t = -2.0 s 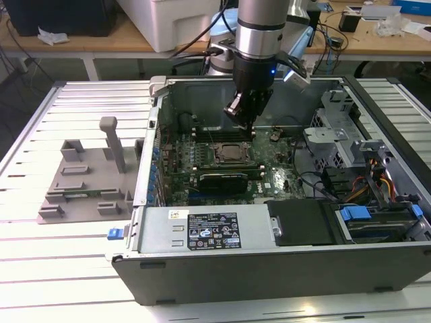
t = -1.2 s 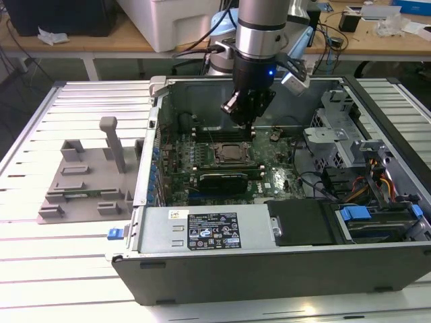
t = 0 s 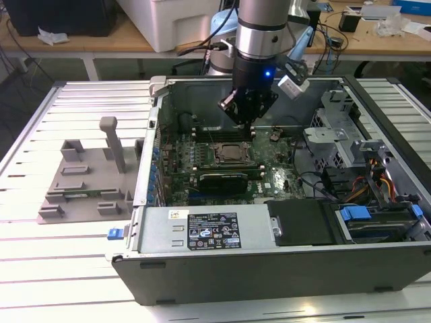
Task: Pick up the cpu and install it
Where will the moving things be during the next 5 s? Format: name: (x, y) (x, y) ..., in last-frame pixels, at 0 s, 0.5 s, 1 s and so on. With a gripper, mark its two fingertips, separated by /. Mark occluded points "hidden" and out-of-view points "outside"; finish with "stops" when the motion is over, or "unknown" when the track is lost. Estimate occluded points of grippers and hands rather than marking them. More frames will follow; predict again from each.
gripper: (243, 135)/(243, 135) (243, 135)/(243, 135) (243, 135)/(243, 135) (243, 135)/(242, 135) (242, 134)/(242, 134) (242, 134)/(242, 134) (242, 132)/(241, 132) (241, 130)/(240, 130) (234, 130)/(234, 130) (222, 130)/(222, 130) (206, 130)/(206, 130)

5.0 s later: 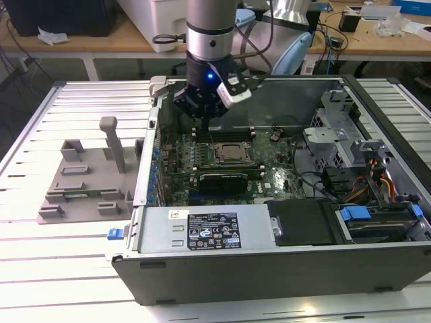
metal CPU socket locking lever: (210, 135) (214, 136) (218, 136) (223, 136) (227, 137) (228, 137) (228, 137) (228, 137) (228, 138) stops
gripper: (206, 130)/(206, 130) (199, 126)/(198, 126) (199, 123)/(198, 123) (208, 123)/(208, 123) (216, 125)/(216, 125) (219, 129)/(218, 129) (219, 134)/(219, 134) (220, 135)/(220, 135) (225, 135)/(224, 135) (230, 137)/(230, 137) (232, 138)/(232, 138)

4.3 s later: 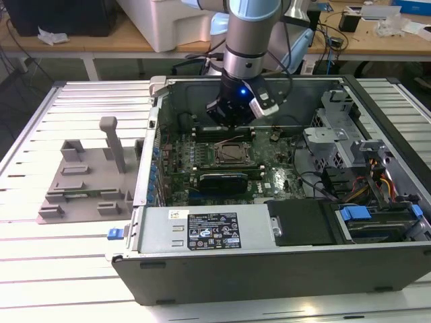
gripper: (229, 136)/(229, 136) (231, 137)/(231, 137) (233, 138)/(233, 138) (234, 139)/(234, 139) (235, 140)/(234, 140) (235, 141)/(235, 141) (236, 140)/(236, 140) (236, 138)/(236, 138) (237, 144)/(237, 144) (239, 152)/(238, 152) (240, 154)/(239, 154)

